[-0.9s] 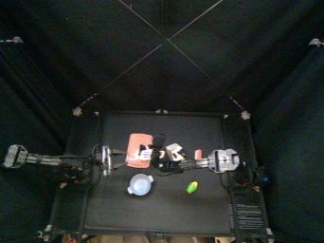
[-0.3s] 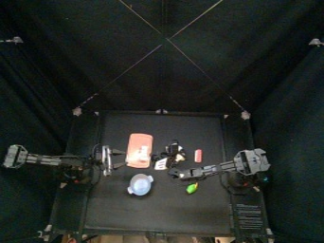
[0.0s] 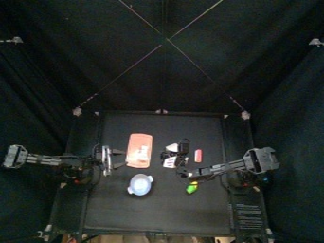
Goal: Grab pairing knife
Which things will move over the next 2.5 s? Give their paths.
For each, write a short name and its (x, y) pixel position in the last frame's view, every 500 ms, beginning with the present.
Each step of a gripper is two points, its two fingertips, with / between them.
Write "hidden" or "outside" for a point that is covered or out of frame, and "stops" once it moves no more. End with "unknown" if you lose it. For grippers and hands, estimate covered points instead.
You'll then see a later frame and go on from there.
white slotted spatula: (174, 162) (186, 166) (197, 169) (197, 169) (196, 168) (195, 166)
robot's right gripper: (159, 155)/(167, 153) (172, 155)/(182, 154) (182, 161)/(192, 159) (185, 163)/(195, 160) (182, 159)/(192, 156) (182, 158)/(191, 156)

